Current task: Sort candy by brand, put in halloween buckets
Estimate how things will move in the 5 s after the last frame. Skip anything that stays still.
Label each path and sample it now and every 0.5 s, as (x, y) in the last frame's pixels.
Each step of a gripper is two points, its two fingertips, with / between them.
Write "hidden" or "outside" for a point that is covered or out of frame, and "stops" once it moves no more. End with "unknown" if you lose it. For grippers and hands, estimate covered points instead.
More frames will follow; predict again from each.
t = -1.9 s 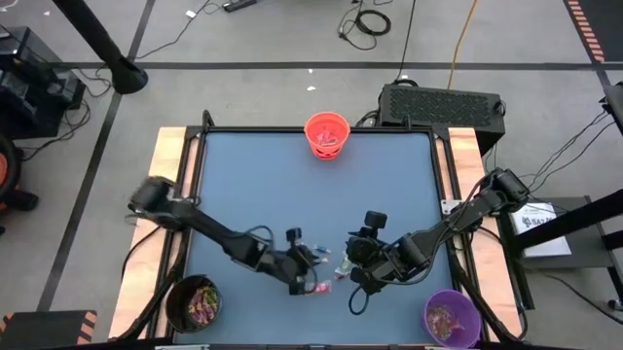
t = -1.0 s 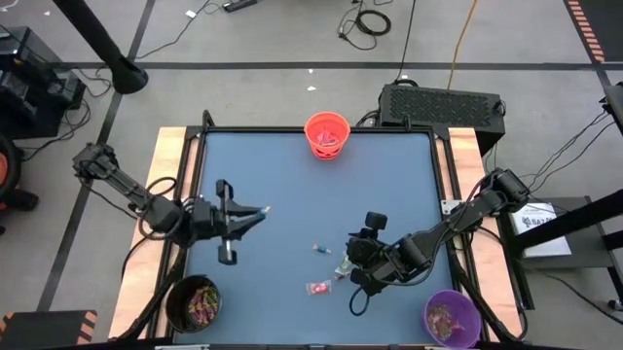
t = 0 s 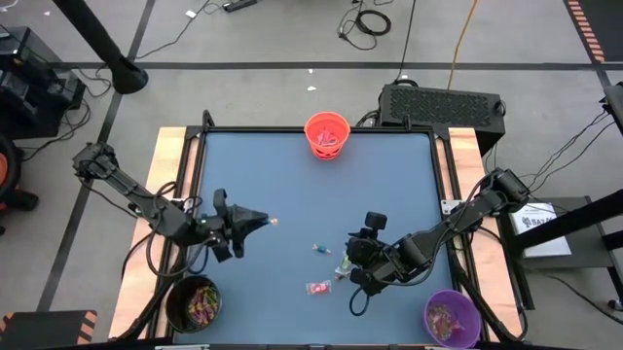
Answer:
small candy with orange wrapper end: (271, 222) (253, 247) hidden hidden hidden (203, 307) stops
robot's left gripper: (268, 218)/(269, 221) (260, 226)/(261, 231) (212, 308)/(209, 312) (199, 302)/(198, 310) (204, 295)/(199, 310) (239, 248)/(234, 267) (253, 217)/(253, 235) stops
robot's right gripper: (347, 242)/(349, 234) (347, 242)/(349, 234) (346, 244)/(348, 236) (344, 242)/(346, 234) (344, 245)/(345, 237) (354, 268)/(352, 259) (351, 265)/(350, 251) (351, 262)/(350, 255) (350, 256)/(350, 256) (349, 264)/(349, 259) (347, 263)/(346, 250)

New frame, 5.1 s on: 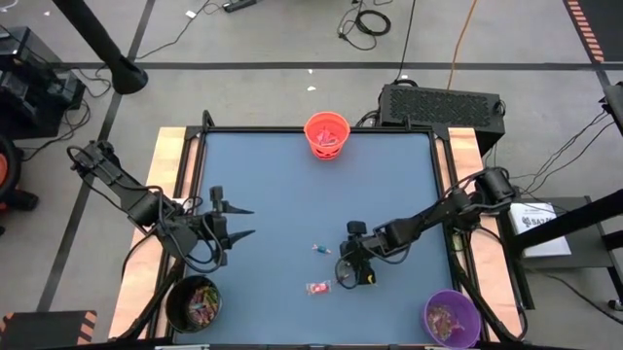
green candy in clear wrapper: (344, 261) (341, 249) (337, 237) (335, 227) (338, 227) (341, 227) (343, 225) (365, 249) hidden hidden hidden
robot's right gripper: (347, 264)/(346, 252) (346, 261)/(346, 257) (343, 253)/(343, 252) (335, 222)/(335, 221) (335, 218)/(335, 217) (340, 218)/(340, 217) (345, 221)/(345, 220) (359, 236)/(359, 235) (413, 295)/(413, 295) (456, 323)/(457, 323) (460, 329)/(462, 326)

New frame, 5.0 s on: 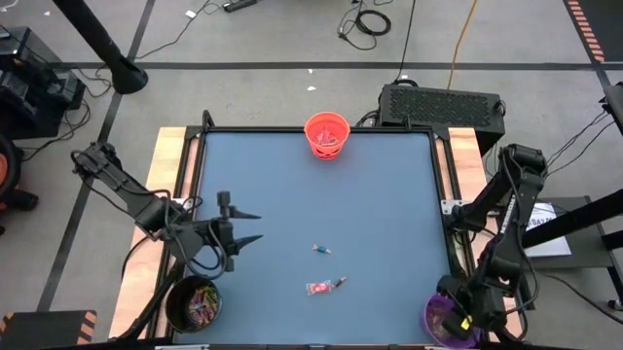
blue wrapped candy: (321, 250) (321, 250) (321, 250) (321, 250) (321, 250) (321, 250) (321, 250) (321, 250) (322, 251) (321, 249) (317, 233)
robot's left gripper: (262, 218)/(263, 236) (267, 214)/(269, 231) (287, 206)/(290, 223) (313, 222)/(313, 237) (305, 232)/(307, 246) (316, 239)/(315, 253) (324, 242)/(322, 256) (323, 246)/(322, 254) stops
robot's right gripper: (460, 329)/(462, 326) (462, 323)/(466, 317) (428, 258)/(430, 252) (405, 193)/(409, 188) (389, 197)/(392, 191) (376, 201)/(379, 195) stops

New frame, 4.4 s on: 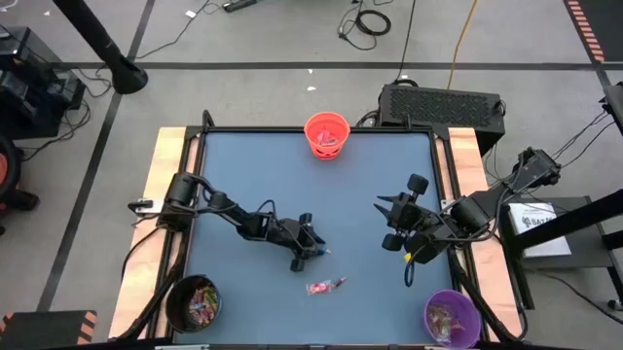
blue wrapped candy: (322, 252) (318, 236) (313, 221) (293, 196) (272, 179) (267, 177) (249, 179) (239, 204) (231, 234) (224, 263) hidden
robot's left gripper: (323, 244)/(322, 254) (323, 249)/(322, 252) (323, 233)/(322, 237) (292, 197)/(292, 202) (274, 178)/(275, 183) (262, 162)/(265, 167) (248, 180)/(247, 186) (260, 184)/(259, 190) (267, 208)/(267, 213) (226, 260)/(225, 265) (194, 311)/(193, 316)

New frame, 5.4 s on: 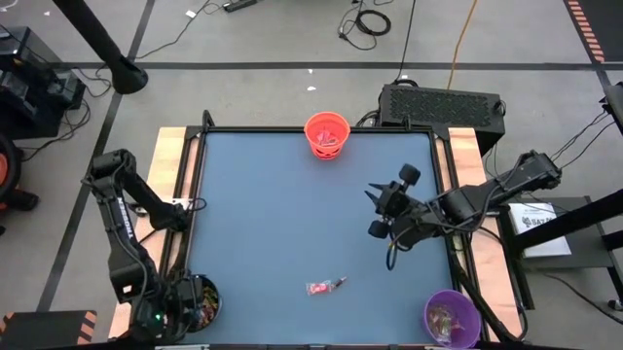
pink candy in clear wrapper: (318, 288) (318, 288) (318, 288) (318, 288) (318, 288) (318, 288) (318, 288) (318, 289) (316, 288) (327, 273) (351, 250)
robot's left gripper: (197, 311)/(196, 324) (196, 309)/(194, 326) (204, 290)/(199, 310) (239, 189)/(250, 206) (283, 233)/(287, 251) (290, 234)/(295, 251) stops
robot's right gripper: (366, 191)/(369, 186) (365, 190)/(368, 184) (364, 190)/(367, 184) (353, 214)/(354, 208) (336, 268)/(336, 263) (319, 292)/(319, 280) (310, 297)/(310, 282) (312, 292)/(312, 284) (309, 290)/(309, 289) (315, 283)/(315, 281) (357, 244)/(356, 242)

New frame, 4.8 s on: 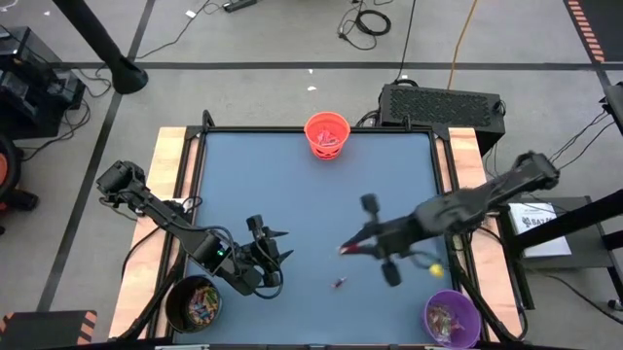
pink candy in clear wrapper: (349, 250) (354, 251) (360, 252) hidden hidden hidden hidden hidden (451, 324) stops
robot's left gripper: (288, 234)/(293, 250) (287, 232)/(292, 249) (290, 234)/(295, 251) (290, 234)/(295, 251) (293, 233)/(298, 249) (293, 232)/(298, 248) (294, 231)/(299, 248) (330, 255)/(332, 271) (337, 269)/(338, 285) (336, 276)/(336, 292) (332, 267)/(333, 280)
robot's right gripper: (339, 255)/(338, 253) (353, 250)/(352, 247) (353, 256)/(352, 254) (390, 255)/(390, 253) (433, 295)/(433, 293) (450, 319)/(451, 317) (446, 319)/(451, 311) (410, 299)/(413, 288) (378, 252)/(383, 240) (366, 238)/(373, 227) (360, 238)/(367, 227)

